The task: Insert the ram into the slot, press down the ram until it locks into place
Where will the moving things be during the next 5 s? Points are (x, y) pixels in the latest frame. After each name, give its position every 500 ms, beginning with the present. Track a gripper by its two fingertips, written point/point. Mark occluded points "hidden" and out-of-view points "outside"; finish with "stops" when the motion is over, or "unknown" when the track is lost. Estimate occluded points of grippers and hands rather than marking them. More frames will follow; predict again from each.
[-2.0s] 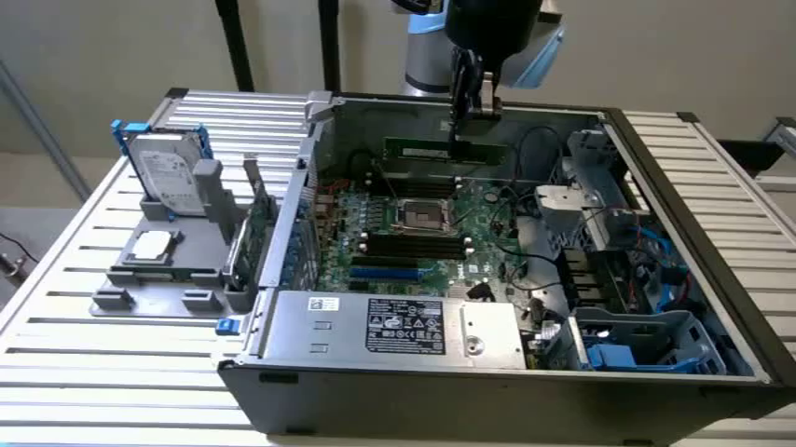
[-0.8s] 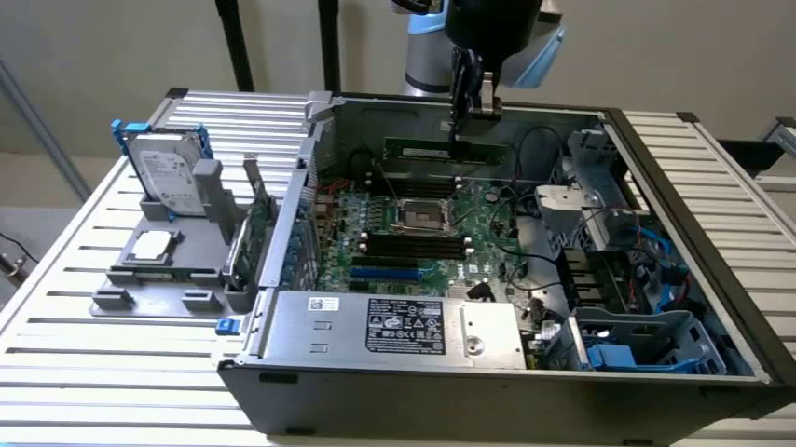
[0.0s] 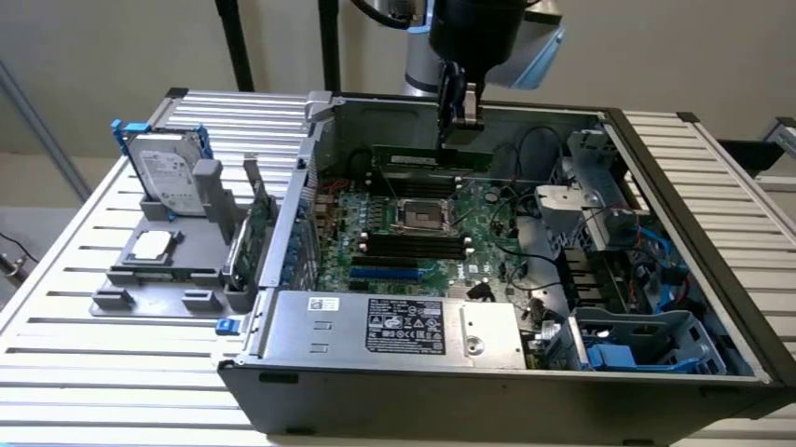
green RAM stick: (432, 159) (424, 166) (419, 173) (415, 179) (415, 185) (418, 190) (420, 196) (422, 201) (421, 206) (420, 210) (419, 214)
gripper: (447, 148)/(447, 150) (439, 154)/(439, 155) (434, 160)/(434, 161) (430, 165)/(431, 167) (429, 171)/(429, 173) (429, 177)/(429, 179) (433, 183)/(433, 185) (433, 188)/(433, 190) (432, 193)/(432, 195) (431, 198)/(431, 200) (430, 202)/(431, 204)

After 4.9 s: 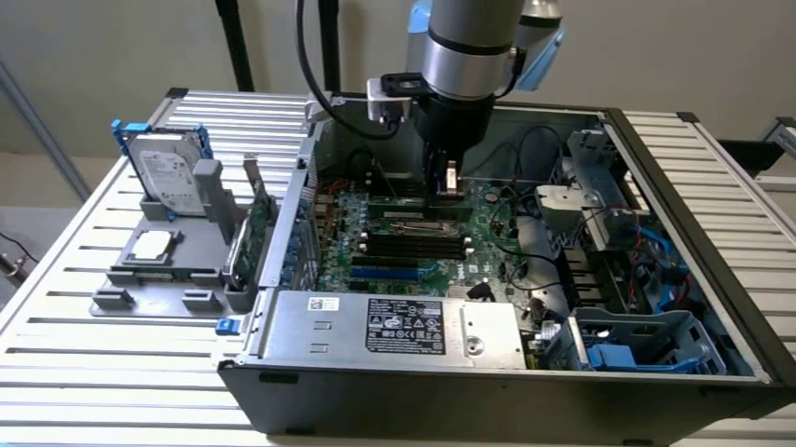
green RAM stick: (419, 214) (419, 217) (419, 220) (419, 223) (418, 226) (417, 230) stops
gripper: (430, 202)/(431, 203) (430, 205)/(430, 207) (429, 208)/(429, 210) (428, 210)/(428, 212) (427, 214)/(427, 215) (426, 218)/(426, 220) (425, 220)/(426, 222) stops

